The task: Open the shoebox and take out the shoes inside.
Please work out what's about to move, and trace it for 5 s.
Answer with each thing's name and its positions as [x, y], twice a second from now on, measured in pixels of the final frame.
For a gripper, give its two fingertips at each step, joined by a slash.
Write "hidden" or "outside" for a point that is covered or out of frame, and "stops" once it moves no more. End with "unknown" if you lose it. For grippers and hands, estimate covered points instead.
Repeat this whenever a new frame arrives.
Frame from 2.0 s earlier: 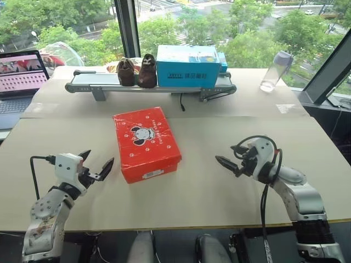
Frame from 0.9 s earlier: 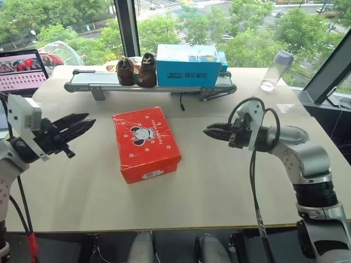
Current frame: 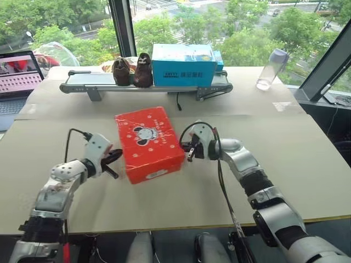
red shoebox: [149, 145] [178, 153] [194, 157] [194, 157] [184, 156] [172, 149] [160, 157] [160, 157] [160, 157] [160, 157] [161, 152]
grey sneaker with white sole: hidden hidden hidden hidden hidden [160, 156] [160, 156] [160, 156] [160, 156] [160, 156] [168, 134]
left gripper: [122, 150]/[123, 152] [150, 159]/[150, 163] [154, 162]/[156, 164] [138, 130]/[141, 144] [120, 115]/[123, 146] [98, 94]/[105, 133] [97, 92]/[105, 133] [103, 109]/[109, 138] [102, 113]/[108, 139] [103, 122]/[110, 148] [111, 119]/[117, 145]
right gripper: [177, 145]/[176, 147] [205, 158]/[205, 161] [227, 162]/[225, 164] [239, 160]/[237, 161] [210, 153]/[210, 156] [150, 117]/[150, 121] [125, 122]/[124, 123] [177, 134]/[167, 145] [165, 155]/[152, 167] [162, 163]/[151, 173] [168, 141]/[161, 149]

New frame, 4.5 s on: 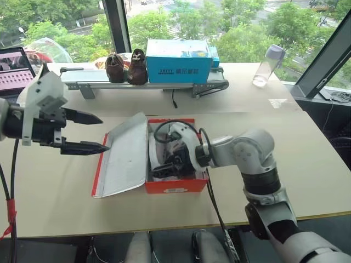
red shoebox: [160, 157] [161, 152] [161, 146] [161, 143] [159, 143] [157, 142] [156, 142] [156, 142] [159, 144] [164, 147] [168, 148]
grey sneaker with white sole: [160, 156] [168, 134] [176, 112] [200, 88] [222, 105] [244, 122] [258, 132] [258, 132] [259, 133] [262, 134] [262, 134]
grey sneaker with white sole: [192, 156] [192, 153] [192, 151] [192, 149] [190, 149] [188, 148] [186, 148] [186, 148] [191, 150] [199, 152] [202, 156]
left gripper: [103, 122]/[110, 148] [111, 119]/[117, 145] [118, 115]/[124, 141] [124, 112]/[130, 138] [126, 112]/[131, 138] [127, 113]/[132, 138] [128, 114]/[133, 139] [125, 117]/[131, 142] [123, 119]/[130, 144] stops
right gripper: [162, 163]/[151, 173] [168, 141]/[161, 149] [175, 120]/[170, 125] [191, 102]/[189, 107] [191, 109]/[191, 123] [191, 117]/[193, 139] [183, 118]/[185, 143] [185, 120]/[192, 144] [182, 133]/[198, 153] [186, 142]/[209, 160] [188, 159]/[208, 173]

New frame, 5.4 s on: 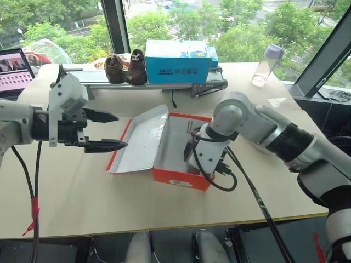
red shoebox: [167, 148] [164, 148] [166, 147] [159, 146] stops
grey sneaker with white sole: [200, 156] [198, 155] [196, 155] [189, 155] [188, 155] [188, 155] [188, 155] [188, 155] [187, 155] [183, 155] [179, 155]
left gripper: [119, 119]/[128, 144] [119, 119]/[129, 145] [127, 118]/[135, 143] [134, 114]/[141, 138] [134, 116]/[141, 140] [133, 116]/[141, 141] [133, 116]/[141, 141] [132, 116]/[140, 140] [131, 116]/[138, 140] [128, 115]/[137, 140] [126, 115]/[135, 139]
right gripper: [185, 160]/[204, 173] [176, 157]/[196, 170] [168, 105]/[176, 124] [190, 102]/[195, 126] [193, 109]/[203, 132] [197, 112]/[207, 133] [195, 114]/[205, 135] [190, 117]/[203, 139] [188, 133]/[201, 153] [183, 143]/[194, 158] [180, 153]/[189, 162]

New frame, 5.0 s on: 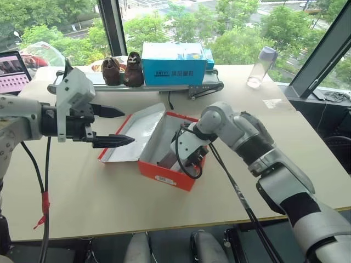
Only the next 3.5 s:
grey sneaker with white sole: [256, 132] [258, 133] [261, 134] [263, 133] [267, 130] [271, 128] stops
grey sneaker with white sole: [179, 155] [182, 129] [185, 104] [226, 93] [248, 114] [259, 129] [249, 134] [239, 140]
left gripper: [126, 115]/[135, 139] [130, 113]/[139, 137] [135, 111]/[143, 135] [139, 112]/[147, 136] [140, 112]/[148, 136] [135, 112]/[143, 134] [106, 109]/[120, 122] [76, 107]/[97, 110]
right gripper: [180, 153]/[189, 162] [182, 130]/[188, 139] [183, 107]/[188, 116] [217, 95]/[222, 103] [229, 112]/[236, 120] [238, 120]/[248, 132] [248, 115]/[247, 127] [258, 109]/[246, 123]

